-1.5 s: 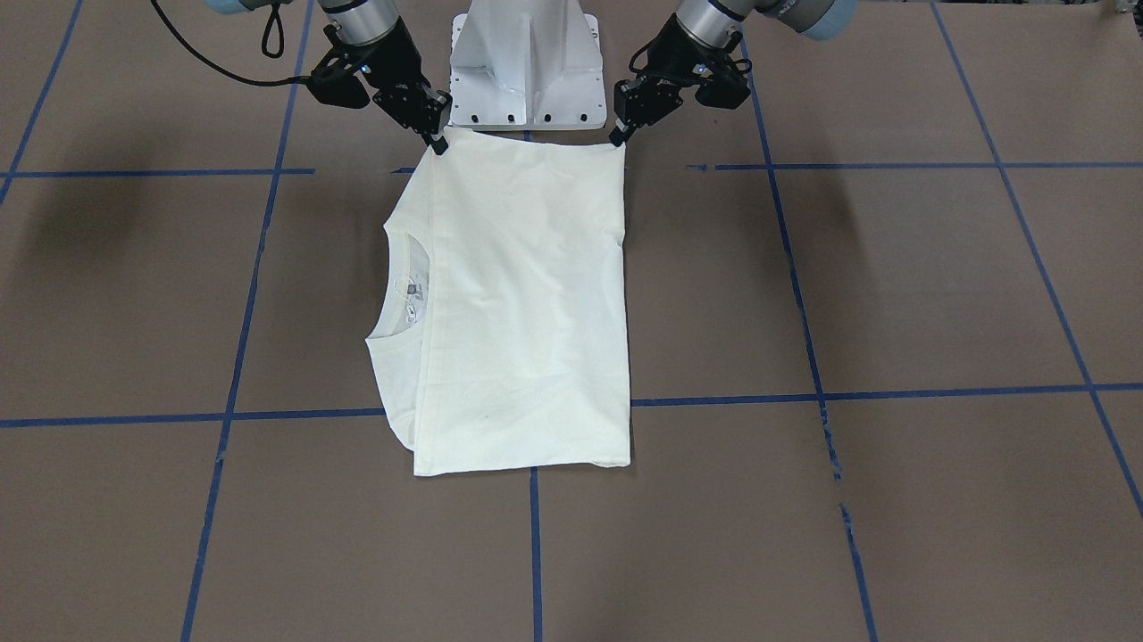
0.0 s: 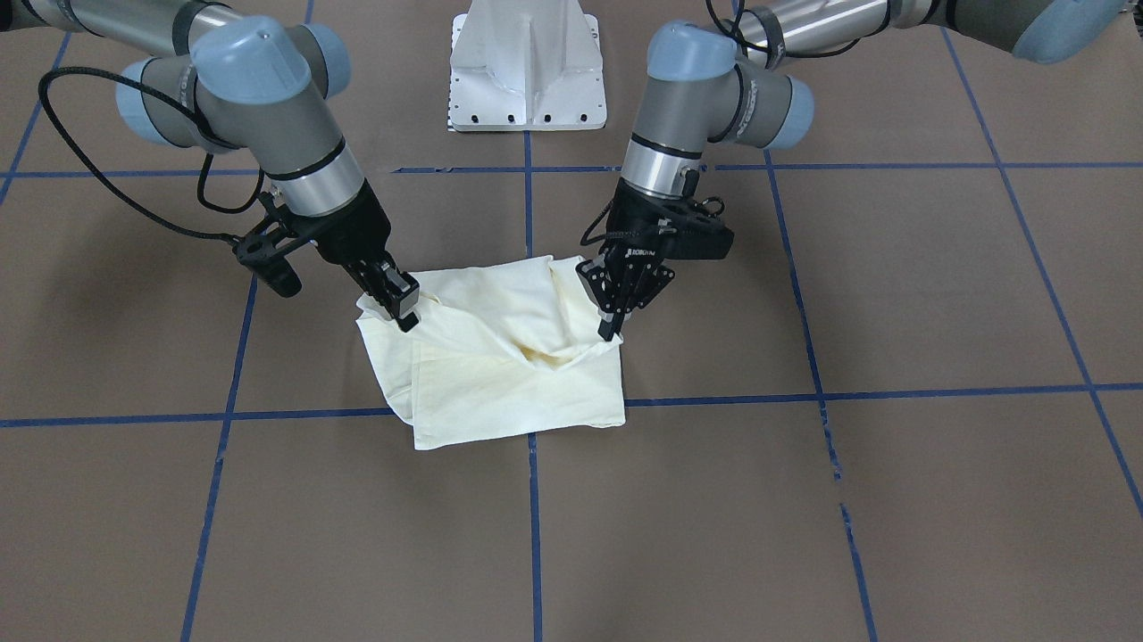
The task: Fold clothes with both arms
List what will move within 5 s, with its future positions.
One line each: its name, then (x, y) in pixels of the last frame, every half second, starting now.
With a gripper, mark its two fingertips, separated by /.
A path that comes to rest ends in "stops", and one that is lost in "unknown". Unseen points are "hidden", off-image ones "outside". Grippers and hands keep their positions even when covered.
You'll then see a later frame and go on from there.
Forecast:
white T-shirt: (502, 350) (508, 361) (514, 373) (518, 382) (518, 381) (515, 377) stops
robot's left gripper: (608, 339)/(607, 339) (628, 409)/(627, 409) (632, 441)/(630, 441) (662, 427)/(644, 426) (650, 387)/(649, 387) (605, 350)/(605, 350) (592, 292)/(592, 292) (598, 268)/(597, 268) (596, 280)/(595, 280) (576, 330)/(576, 329) (607, 338)/(607, 337)
robot's right gripper: (411, 328)/(409, 326) (426, 396)/(424, 394) (420, 415)/(418, 413) (421, 417)/(419, 415) (426, 419)/(424, 417) (429, 419)/(427, 417) (428, 420)/(426, 418) (428, 421)/(425, 419) (431, 421)/(429, 419) (437, 431)/(433, 428) (438, 452)/(407, 429)

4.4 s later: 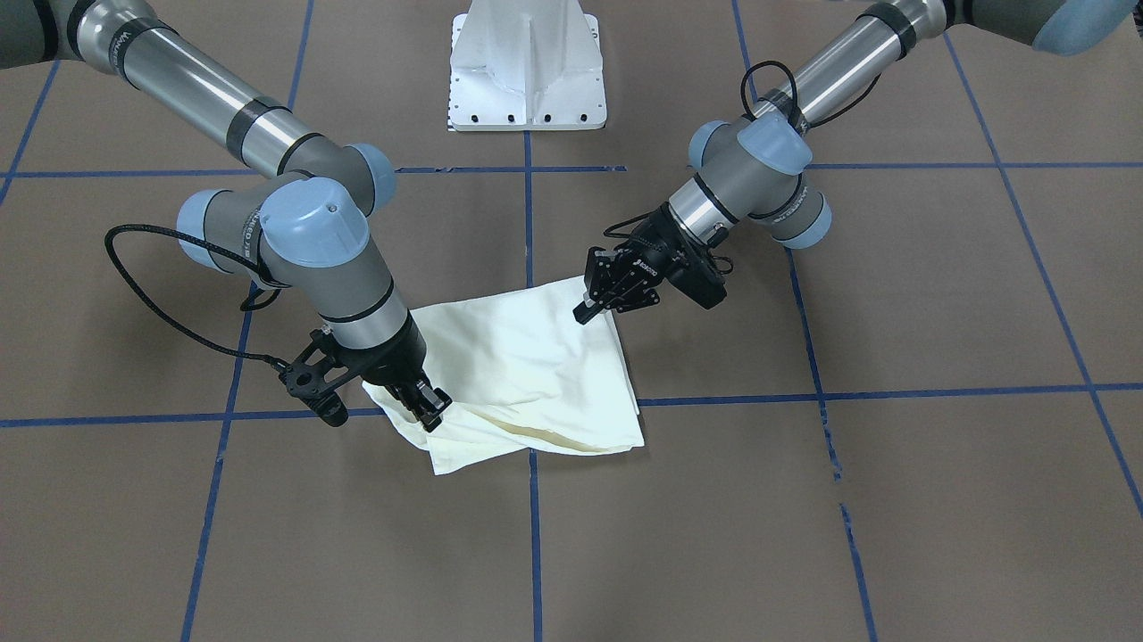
white T-shirt: (513, 373) (509, 378) (506, 382) (505, 383) (505, 383) (506, 389) stops
robot's left gripper: (576, 321)/(576, 321) (596, 339)/(596, 339) (624, 322)/(624, 322) (707, 341)/(707, 341) (795, 337)/(795, 337) (803, 336)/(802, 336) (802, 336)/(802, 336) (804, 338)/(804, 337) (804, 338)/(804, 338) (826, 349)/(825, 349) (981, 389)/(980, 389)
robot's right gripper: (434, 427)/(431, 425) (445, 443)/(421, 425) (414, 469)/(364, 436) (460, 441)/(407, 417) (518, 405)/(472, 390) (533, 359)/(514, 355) (530, 410)/(530, 410) (516, 472)/(516, 472) (428, 551)/(428, 551) (336, 561)/(336, 561) (138, 474)/(138, 474)

